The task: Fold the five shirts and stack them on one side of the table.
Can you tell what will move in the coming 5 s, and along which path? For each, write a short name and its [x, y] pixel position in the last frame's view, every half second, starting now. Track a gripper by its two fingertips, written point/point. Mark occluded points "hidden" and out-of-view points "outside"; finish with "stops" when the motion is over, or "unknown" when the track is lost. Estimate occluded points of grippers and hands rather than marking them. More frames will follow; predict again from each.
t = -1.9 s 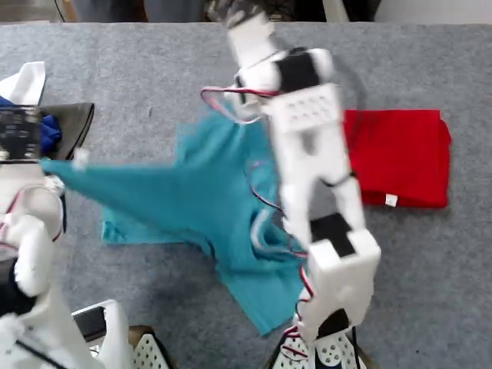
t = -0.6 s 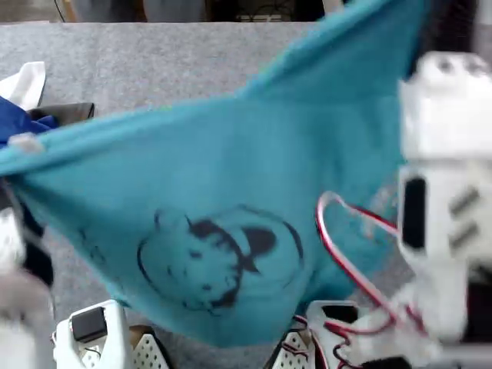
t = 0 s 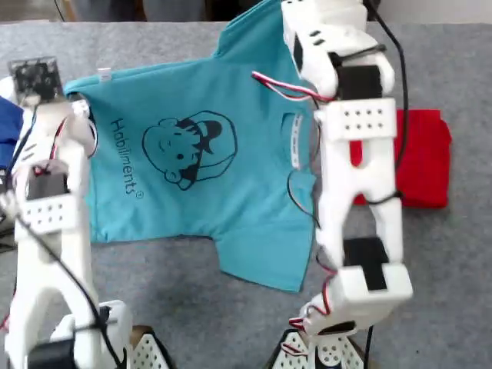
teal T-shirt: [215, 158] [218, 172] [222, 194] [221, 198] [218, 202] [216, 204] [216, 205] [215, 205] [213, 206] stops
left gripper: [67, 88]/[73, 91] [86, 113]/[92, 117] [102, 162]/[108, 165] [101, 184]/[107, 186] [96, 199]/[102, 202] [97, 215]/[104, 217] [92, 224]/[102, 224] [87, 233]/[100, 232] [85, 204]/[102, 202] [85, 165]/[105, 162] [83, 163]/[102, 159]
right gripper: [288, 4]/[296, 2] [287, 51]/[293, 49] [291, 124]/[297, 121] [299, 161]/[305, 159] [311, 203]/[317, 201] [312, 237]/[318, 235] [312, 255]/[319, 252] [312, 272]/[319, 268] [305, 235]/[316, 229] [296, 184]/[312, 176] [296, 174]/[311, 167]

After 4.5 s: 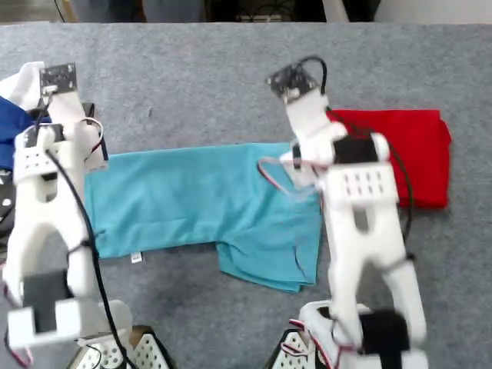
teal T-shirt: [212, 207] [211, 207] [209, 207] [208, 207] [208, 207] [208, 207] [208, 207] [208, 207] [205, 204] [197, 197] [194, 194]
left gripper: [85, 165]/[105, 162] [83, 163]/[102, 159] [81, 160]/[98, 155] [76, 159]/[92, 153] [64, 164]/[83, 160] [78, 176]/[94, 171] [91, 188]/[105, 183] [99, 195]/[111, 190] stops
right gripper: [296, 184]/[312, 176] [296, 174]/[311, 167] [296, 164]/[309, 158] [298, 153]/[310, 149] [300, 155]/[313, 149] [281, 206]/[292, 197] [262, 256]/[272, 244] [251, 282]/[257, 274] [254, 258]/[259, 253] [255, 218]/[259, 212] [246, 182]/[251, 176]

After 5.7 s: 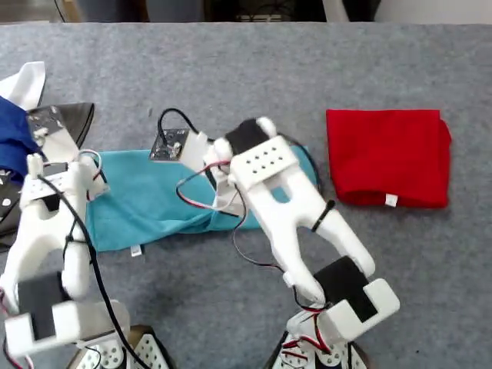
teal T-shirt: [194, 194] [194, 194] [193, 194] [190, 194] [188, 194] [175, 191] [188, 191] [208, 188] [229, 184] [243, 182] [245, 184]
left gripper: [93, 195]/[107, 190] [76, 206]/[98, 197] [70, 202]/[94, 196] [73, 201]/[88, 197] [77, 200]/[83, 198] [64, 191]/[70, 189] [97, 177]/[103, 176] [164, 170]/[171, 171] [232, 164]/[239, 166] [276, 157]/[283, 159] [267, 139]/[285, 142]
right gripper: [222, 203]/[231, 188] [209, 201]/[218, 189] [205, 186]/[215, 174] [204, 182]/[214, 170] [202, 178]/[213, 166] [231, 150]/[244, 139] [307, 116]/[323, 109] [357, 109]/[372, 106] [406, 101]/[422, 103] [426, 98]/[442, 101] [428, 105]/[444, 108]

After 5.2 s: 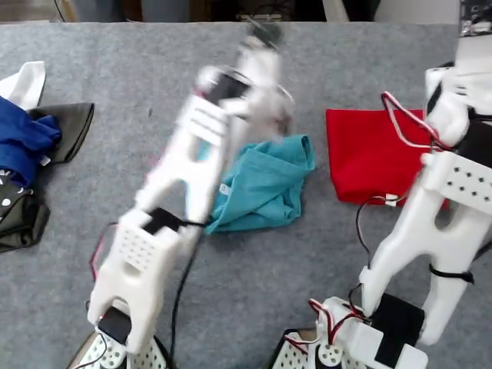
teal T-shirt: [246, 184] [246, 184] [246, 184] [246, 184] [246, 185] [246, 185] [249, 188] [249, 188] [250, 191] [251, 194] [252, 195]
left gripper: [264, 132]/[285, 135] [193, 162]/[213, 162] [123, 191]/[141, 188] [126, 209]/[141, 205] stops
right gripper: [428, 108]/[444, 111] [334, 130]/[349, 127] [239, 152]/[253, 144] [228, 150]/[241, 141] [238, 157]/[248, 151] [262, 174]/[268, 170] [301, 214]/[307, 210] [270, 180]/[285, 170] [277, 201]/[290, 192] [284, 222]/[294, 214] [277, 208]/[289, 200]

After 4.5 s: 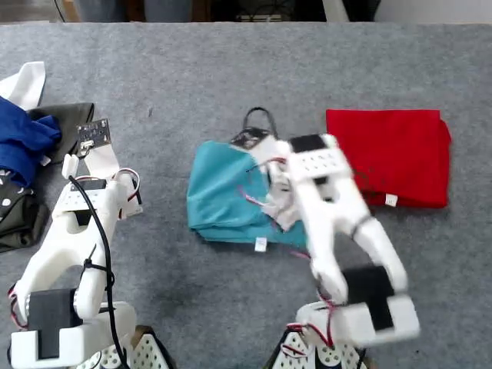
left gripper: [127, 211]/[141, 207] [127, 211]/[141, 207] [127, 211]/[141, 207] [148, 190]/[166, 189] [169, 169]/[190, 170] [199, 159]/[214, 162] [195, 158]/[207, 159] [190, 153]/[202, 155] [179, 136]/[192, 138] [168, 138]/[181, 139] [156, 176]/[169, 176]
right gripper: [284, 222]/[294, 214] [277, 208]/[289, 200] [271, 193]/[283, 186] [294, 201]/[308, 195] [317, 210]/[333, 205] [322, 230]/[338, 226] [309, 226]/[325, 224] [293, 219]/[308, 217] [298, 201]/[316, 199] [298, 194]/[318, 194] [282, 203]/[301, 207]

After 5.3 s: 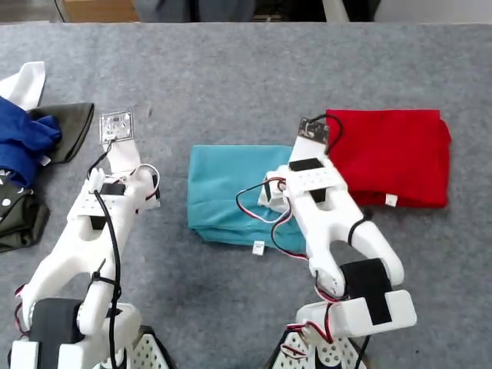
teal T-shirt: [251, 197] [256, 180] [275, 165] [345, 156] [402, 150] [405, 156] stops
left gripper: [145, 204]/[158, 201] [145, 204]/[158, 201] [145, 204]/[158, 201] [145, 204]/[158, 201] [144, 204]/[156, 202] [137, 204]/[150, 202] [132, 204]/[146, 203] outside outside outside outside
right gripper: [274, 204]/[291, 208] [282, 182]/[293, 185] [301, 163]/[308, 166] [371, 152]/[377, 155] [428, 144]/[434, 148] [433, 148]/[440, 153] [426, 145]/[436, 150] [402, 130]/[417, 137] [359, 123]/[377, 127] [338, 121]/[356, 123] [331, 130]/[349, 131]

